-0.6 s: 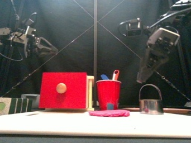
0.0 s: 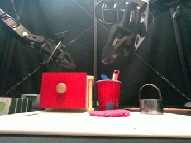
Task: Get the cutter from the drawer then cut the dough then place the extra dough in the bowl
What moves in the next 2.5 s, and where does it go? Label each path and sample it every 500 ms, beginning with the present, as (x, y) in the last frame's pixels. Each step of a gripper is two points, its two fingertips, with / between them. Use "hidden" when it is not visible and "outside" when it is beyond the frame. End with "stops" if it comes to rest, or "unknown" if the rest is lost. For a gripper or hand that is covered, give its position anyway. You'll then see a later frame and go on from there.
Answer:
red drawer with wooden knob: (65, 90) (65, 90) (65, 90) (65, 90) (69, 92) (72, 93)
left gripper: (76, 67)/(73, 70) (81, 81)/(78, 82) (81, 83)/(79, 85) (82, 84)/(79, 86) stops
right gripper: (103, 62)/(106, 64) (70, 85)/(72, 87) (55, 90)/(57, 92) (53, 94)/(56, 95) (60, 95)/(62, 96) (66, 96)/(68, 97)

